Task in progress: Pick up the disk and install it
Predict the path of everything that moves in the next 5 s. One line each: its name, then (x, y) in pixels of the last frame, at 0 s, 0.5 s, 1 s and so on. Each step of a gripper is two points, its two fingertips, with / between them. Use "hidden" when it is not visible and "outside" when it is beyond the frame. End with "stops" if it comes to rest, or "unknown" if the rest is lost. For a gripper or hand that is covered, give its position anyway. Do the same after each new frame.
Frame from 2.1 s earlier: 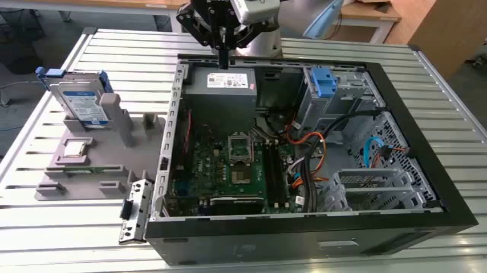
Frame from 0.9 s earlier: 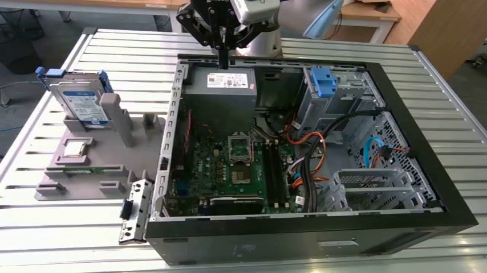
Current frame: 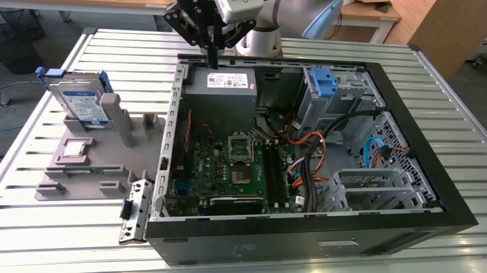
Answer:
gripper: (214, 66)/(214, 66) (206, 66)/(206, 66) (199, 66)/(198, 66) (194, 66)/(194, 66) (190, 66)/(190, 66) (186, 66)/(186, 66) (183, 66)/(183, 66) (179, 66)/(179, 66) (176, 65)/(176, 65) (172, 66)/(172, 66) (169, 66)/(169, 66)

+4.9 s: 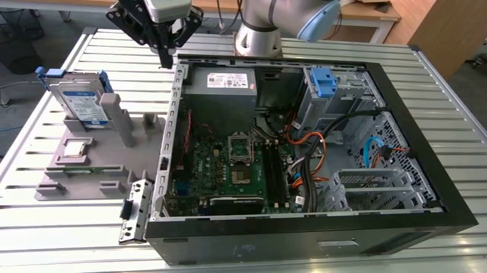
gripper: (169, 66)/(169, 66) (169, 66)/(169, 66) (167, 66)/(167, 66) (161, 66)/(161, 66) (154, 66)/(154, 66) (149, 66)/(149, 66) (148, 66)/(148, 66) (146, 66)/(146, 66) (140, 66)/(140, 66) (132, 66)/(132, 66) (124, 66)/(124, 66)

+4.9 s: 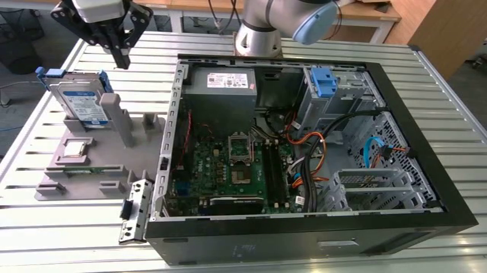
gripper: (126, 66)/(125, 66) (118, 66)/(118, 66) (110, 66)/(110, 66) (102, 67)/(102, 67) (95, 67)/(94, 67) stops

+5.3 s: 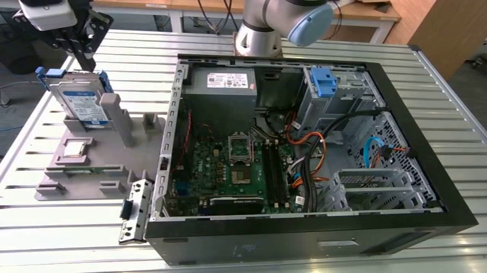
gripper: (91, 69)/(91, 69) (87, 69)/(87, 69) (84, 69)/(83, 69) (80, 69)/(79, 69) (76, 70)/(76, 70) (74, 70)/(73, 70) stops

